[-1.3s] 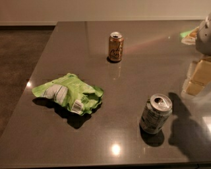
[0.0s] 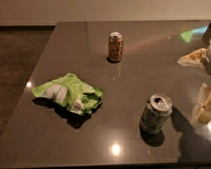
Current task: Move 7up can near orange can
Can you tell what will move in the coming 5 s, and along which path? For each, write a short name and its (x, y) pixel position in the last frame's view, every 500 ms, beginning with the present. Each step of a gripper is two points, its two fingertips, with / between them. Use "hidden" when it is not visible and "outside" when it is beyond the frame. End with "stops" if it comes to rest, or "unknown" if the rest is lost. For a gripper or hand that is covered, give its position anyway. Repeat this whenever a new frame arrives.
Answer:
silver 7up can: (156, 114) (156, 114) (156, 114) (155, 111) (153, 102) (152, 93) (145, 78) (136, 62) (131, 54) (129, 53) (129, 52)
robot gripper: (178, 62)/(194, 124) (168, 71)/(181, 130) (157, 81)/(168, 135) (150, 85)/(158, 134) (149, 80)/(153, 118) (147, 75)/(149, 102) (141, 63)/(140, 83) (134, 49)/(130, 65) (130, 42)/(125, 56) (128, 42)/(123, 55) (128, 42)/(122, 54)

